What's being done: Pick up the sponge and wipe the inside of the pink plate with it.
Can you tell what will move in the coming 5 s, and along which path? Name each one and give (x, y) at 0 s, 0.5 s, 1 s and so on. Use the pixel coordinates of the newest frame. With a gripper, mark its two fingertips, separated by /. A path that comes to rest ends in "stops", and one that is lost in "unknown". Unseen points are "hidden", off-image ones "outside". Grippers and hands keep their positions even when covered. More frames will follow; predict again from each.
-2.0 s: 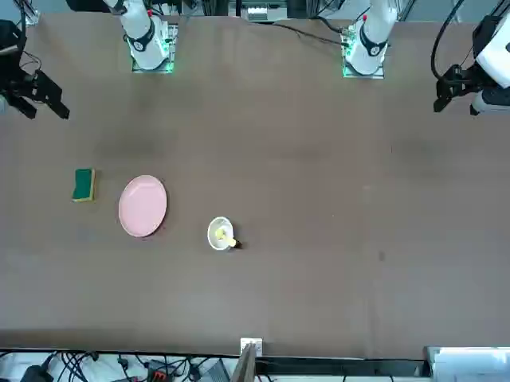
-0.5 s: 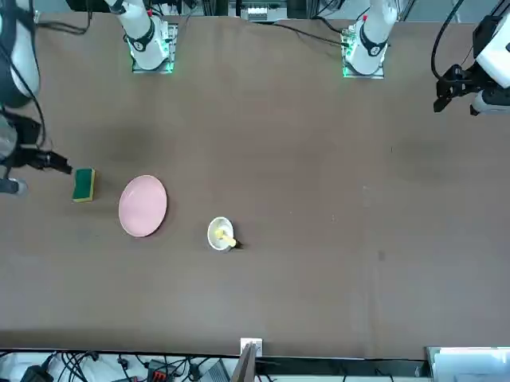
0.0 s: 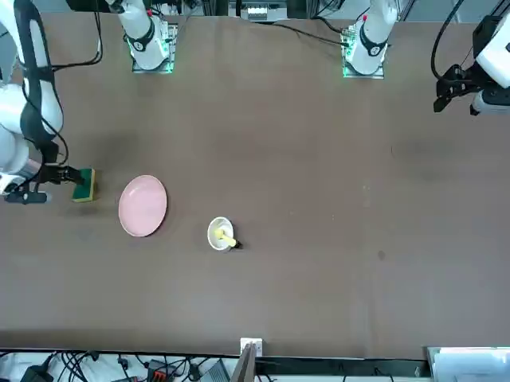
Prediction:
green and yellow sponge: (84, 185) (84, 185) (84, 185) (84, 185) (84, 185) (84, 185) (82, 186) (76, 185) (99, 193) (137, 201) (151, 202)
left gripper: (84, 179)/(79, 181) (86, 179)/(81, 182) (88, 178)/(83, 182) (92, 180)/(88, 184) (96, 182)/(91, 184) (95, 183)/(92, 185) (92, 185)/(90, 186) (85, 184)/(83, 185) (108, 190)/(104, 193) (146, 201)/(143, 202) (159, 204)/(155, 205)

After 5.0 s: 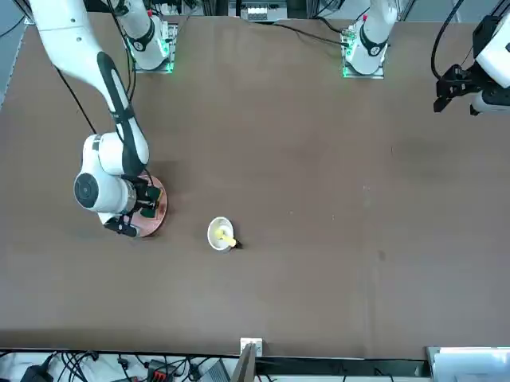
green and yellow sponge: (151, 202) (149, 200) (147, 195) (139, 193) (135, 197) (134, 202) (136, 209) (149, 210) (156, 205) (152, 198) (146, 194)
left gripper: (159, 204)/(155, 205) (157, 202)/(154, 203) (155, 197)/(151, 197) (147, 195)/(144, 196) (143, 199)/(140, 199) (142, 204)/(139, 205) (145, 212)/(142, 213) (157, 212)/(154, 213) (163, 208)/(160, 209) (160, 202)/(156, 203) (155, 199)/(151, 200)

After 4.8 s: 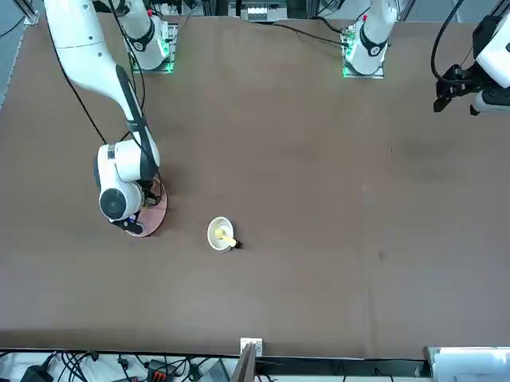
green and yellow sponge: (150, 194) (143, 193) (139, 202) (142, 209) (151, 209) (157, 204) (156, 197) (151, 194) (142, 198) (138, 207) (135, 211)
left gripper: (158, 199)/(155, 200) (151, 199)/(148, 200) (149, 207)/(146, 208) (151, 213)/(148, 214) (160, 214)/(157, 215) (165, 210)/(162, 211) (164, 204)/(161, 205) (160, 201)/(157, 201) (152, 205)/(148, 206) (148, 213)/(145, 214) (146, 216)/(143, 217)

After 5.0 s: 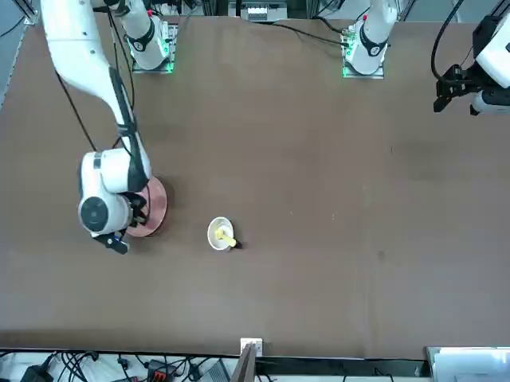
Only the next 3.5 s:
green and yellow sponge: (135, 211) (104, 198) (86, 189) (81, 186) stops
left gripper: (146, 216)/(143, 217) (115, 201)/(112, 203) (96, 190)/(93, 192) (91, 185)/(88, 187) (87, 185)/(84, 187) (83, 185)/(78, 187) (74, 194)/(69, 194) (58, 194)/(26, 200)

